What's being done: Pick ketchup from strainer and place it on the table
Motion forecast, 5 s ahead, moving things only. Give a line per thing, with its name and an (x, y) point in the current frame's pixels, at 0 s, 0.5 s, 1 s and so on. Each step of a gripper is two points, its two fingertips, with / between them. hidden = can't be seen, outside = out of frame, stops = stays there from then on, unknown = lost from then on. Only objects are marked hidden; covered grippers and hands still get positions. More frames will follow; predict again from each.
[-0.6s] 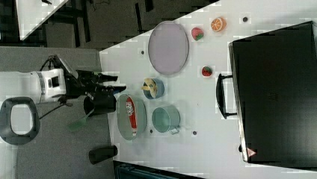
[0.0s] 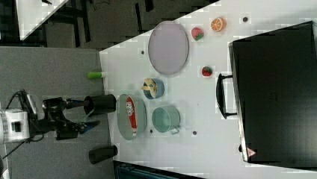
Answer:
red ketchup bottle: (131, 115) (131, 115) (131, 115) (131, 115) (131, 115) (131, 115) (131, 115) (129, 115) (127, 110) (137, 94) (147, 78)
black robot gripper: (89, 103)/(100, 123) (91, 112)/(100, 124) (93, 122)/(101, 126) (99, 130)/(106, 127) (119, 124)/(122, 122) (132, 120)/(132, 118) (134, 119)/(133, 117) (133, 119)/(133, 117) (132, 116)/(132, 114) (143, 100)/(143, 98) (154, 85)/(154, 83)

